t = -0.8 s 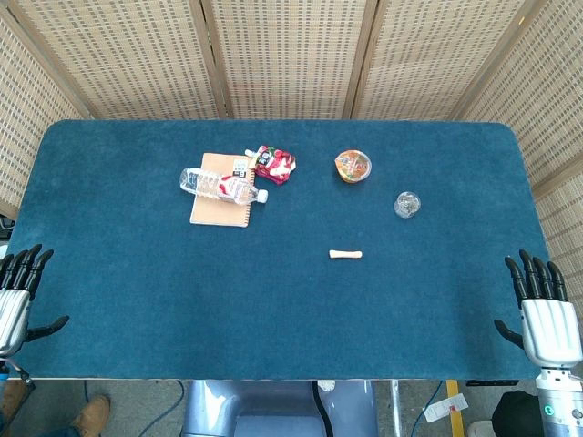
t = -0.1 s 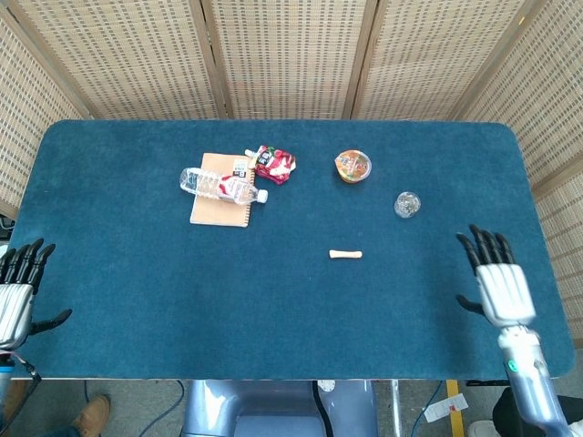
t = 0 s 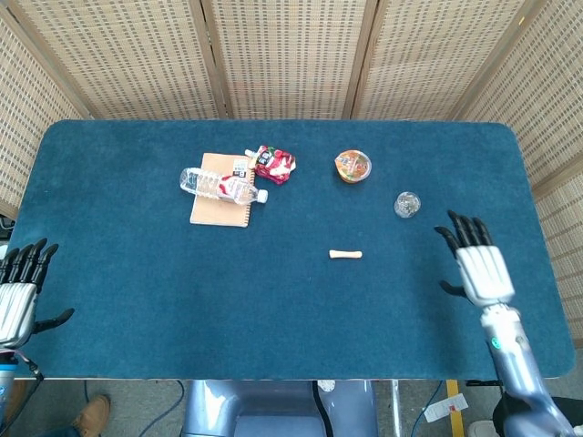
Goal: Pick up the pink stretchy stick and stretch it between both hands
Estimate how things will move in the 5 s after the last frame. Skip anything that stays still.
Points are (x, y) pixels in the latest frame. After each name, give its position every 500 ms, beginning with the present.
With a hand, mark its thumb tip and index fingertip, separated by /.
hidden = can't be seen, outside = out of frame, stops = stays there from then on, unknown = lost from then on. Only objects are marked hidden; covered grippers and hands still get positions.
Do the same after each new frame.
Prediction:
pink stretchy stick: (345, 254) (345, 254) (345, 254) (345, 254) (345, 255) (332, 252) (291, 246) (248, 245) (247, 247) (251, 247) (255, 246)
left robot hand: (74, 310)/(57, 244) (75, 302)/(60, 239) (75, 302)/(59, 239) (75, 302)/(60, 239) (75, 303)/(60, 239) (80, 295)/(68, 231) (102, 274)/(103, 212) (150, 259)/(167, 201) (190, 258)/(204, 222) (223, 255)/(235, 231) (240, 252)/(251, 233)
right robot hand: (441, 282)/(435, 228) (376, 256)/(373, 231) (360, 258)/(356, 244) (353, 260)/(351, 249) (353, 260)/(351, 249) (341, 257)/(340, 247) (302, 251)/(300, 241) (258, 250)/(257, 241) (257, 252)/(257, 243) (260, 252)/(260, 243) (265, 251)/(265, 242)

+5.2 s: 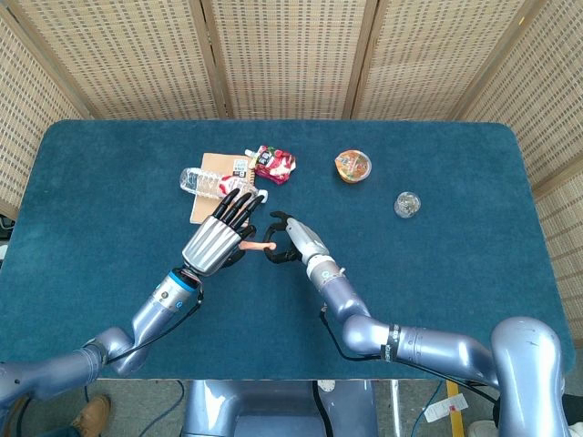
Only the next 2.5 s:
pink stretchy stick: (257, 246) (260, 245) (263, 245) (263, 246) (265, 245) (267, 235)
left robot hand: (244, 251)/(254, 233) (251, 251)/(261, 234) (257, 249)/(266, 235) (260, 249)/(268, 237) (260, 249)/(267, 237) (234, 239)/(240, 227)
right robot hand: (267, 250)/(267, 241) (270, 249)/(270, 240) (272, 250)/(272, 241) (272, 250)/(272, 241) (276, 249)/(276, 239) (302, 239)/(302, 230)

